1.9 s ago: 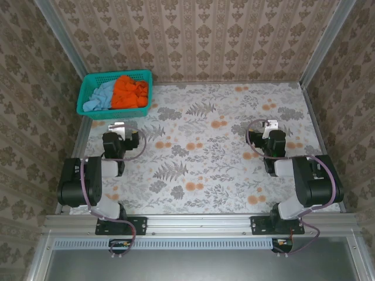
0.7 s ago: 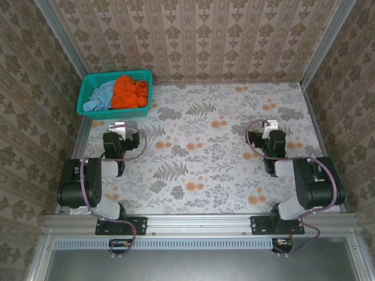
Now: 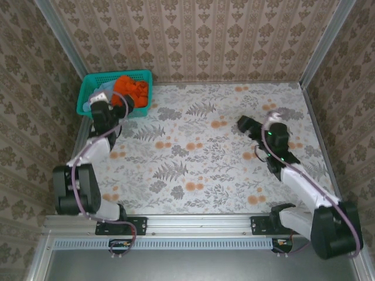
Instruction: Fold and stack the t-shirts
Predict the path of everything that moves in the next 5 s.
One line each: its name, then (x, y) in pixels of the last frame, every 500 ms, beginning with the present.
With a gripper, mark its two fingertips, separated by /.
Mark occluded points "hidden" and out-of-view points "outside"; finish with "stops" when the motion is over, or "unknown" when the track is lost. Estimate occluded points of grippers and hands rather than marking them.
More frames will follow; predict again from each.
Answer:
orange t-shirt: (129, 93) (129, 93) (131, 91) (145, 85) (174, 108) (203, 130) (209, 135) (208, 135) (206, 126) (207, 106) (215, 105)
robot's left gripper: (112, 107)/(128, 98) (119, 82)/(133, 75) (132, 91)/(133, 90) (141, 53)/(142, 53) (171, 62)/(186, 63) (161, 126)/(180, 124) (189, 145)/(204, 146) (205, 145)/(205, 145) (205, 106)/(205, 106) (178, 28)/(178, 28) (170, 66)/(170, 66)
robot's right gripper: (241, 117)/(256, 124) (191, 145)/(207, 142) (194, 145)/(207, 143) (201, 137)/(213, 135) (232, 123)/(244, 125) (237, 142)/(251, 146) (258, 160)/(269, 169) (263, 166)/(265, 168) (263, 135)/(263, 136) (282, 82)/(283, 82) (295, 93)/(296, 93)

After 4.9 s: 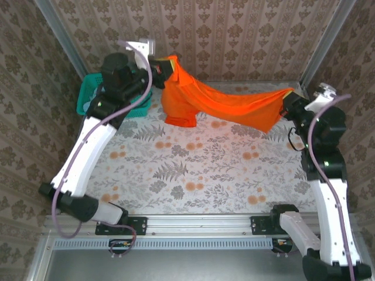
orange t-shirt: (216, 98) (212, 133) (230, 96) (245, 101) (251, 114) (253, 114) (245, 118) (239, 122) (236, 125) (236, 125) (230, 127)
robot's left gripper: (172, 61)/(172, 61) (161, 63)/(163, 63) (178, 32)/(178, 32) (155, 127)/(169, 131) (164, 119)/(182, 121) (194, 128)/(207, 127) (199, 135)/(199, 135) (179, 152)/(185, 152) (172, 123)/(181, 120) (189, 117)/(190, 116) (182, 121)/(184, 120)
robot's right gripper: (289, 92)/(290, 92) (284, 92)/(285, 92) (289, 64)/(289, 64) (274, 131)/(285, 138) (272, 139)/(283, 148) (260, 135)/(269, 144) (260, 140)/(266, 147) (250, 148)/(257, 155) (251, 147)/(257, 154) (260, 145)/(261, 146) (266, 149)/(267, 150)

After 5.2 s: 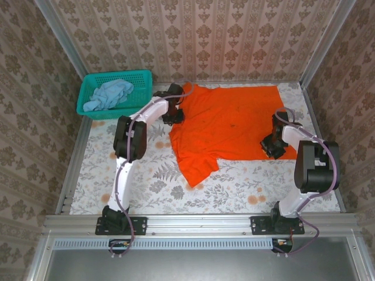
robot's left gripper: (175, 124)/(177, 124) (165, 124)/(174, 123) (169, 127)/(182, 127) (166, 157)/(178, 157) (173, 179)/(185, 181) (178, 182)/(188, 184) (181, 188)/(190, 192) (181, 189)/(184, 191) (180, 190)/(180, 190) (168, 195)/(168, 195) (176, 155)/(176, 155)
robot's right gripper: (266, 153)/(267, 154) (260, 161)/(262, 163) (273, 150)/(280, 159) (289, 162)/(293, 169) (287, 162)/(291, 168) (289, 165)/(290, 166) (290, 164)/(290, 164) (290, 164)/(290, 164) (290, 165)/(291, 166) (289, 172)/(289, 173) (290, 151)/(290, 152)

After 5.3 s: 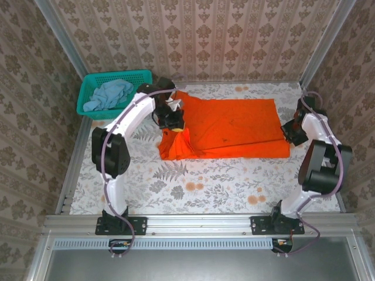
orange t-shirt: (222, 128) (222, 127) (221, 126) (221, 127) (221, 127) (221, 130) (220, 131) (220, 131) (221, 135) stops
robot's left gripper: (182, 131)/(182, 131) (166, 120)/(177, 116) (154, 158)/(164, 153) (162, 155)/(167, 151) (159, 154)/(159, 154) (146, 157)/(152, 154) (157, 158)/(168, 153) (160, 163)/(165, 162) (142, 169)/(150, 168) (157, 152)/(165, 150) (162, 162)/(170, 161)
robot's right gripper: (288, 139)/(288, 140) (281, 129)/(287, 137) (273, 141)/(279, 147) (269, 148)/(273, 153) (274, 151)/(277, 154) (274, 151)/(278, 157) (273, 150)/(278, 157) (273, 150)/(278, 157) (273, 156)/(281, 168) (237, 134)/(245, 140) (191, 147)/(195, 146)

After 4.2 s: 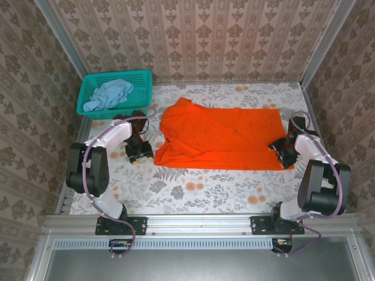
robot's left gripper: (139, 163)/(149, 160) (165, 158)/(173, 156) (162, 163)/(170, 161) (162, 162)/(170, 161) (162, 163)/(170, 161) (162, 163)/(170, 161) (162, 163)/(169, 162) (161, 163)/(169, 162) (161, 164)/(168, 163) (161, 164)/(168, 163) (158, 167)/(166, 166)
robot's right gripper: (271, 151)/(280, 163) (207, 134)/(214, 135) (188, 151)/(193, 150) (188, 154)/(195, 152) (189, 158)/(196, 155) (193, 156)/(195, 155) (195, 152)/(197, 151) (198, 145)/(200, 145) (204, 136)/(209, 137) (210, 132)/(213, 133) (248, 149)/(254, 154)

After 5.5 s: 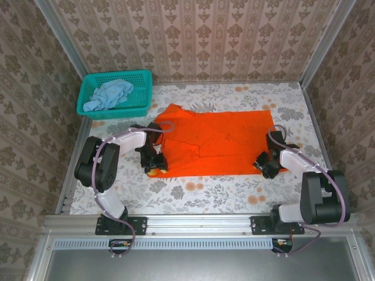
orange t-shirt: (214, 143) (211, 146) (211, 146) (211, 146) (211, 146) (211, 147) (211, 147) (211, 147) (211, 147) (211, 150) (211, 154)
robot's left gripper: (155, 175)/(163, 174) (150, 160)/(165, 158) (165, 99)/(180, 97) (165, 99)/(178, 97) (165, 108)/(178, 107) (165, 110)/(176, 109) (170, 111)/(174, 111) (173, 112)/(173, 112) (171, 110)/(171, 110) (169, 119)/(169, 119) (159, 132)/(168, 133)
robot's right gripper: (256, 168)/(261, 173) (258, 157)/(266, 166) (264, 113)/(274, 123) (263, 105)/(271, 112) (258, 107)/(265, 113) (259, 110)/(264, 115) (261, 113)/(264, 115) (262, 114)/(263, 115) (264, 116)/(264, 116) (265, 127)/(266, 127) (265, 151)/(265, 151)

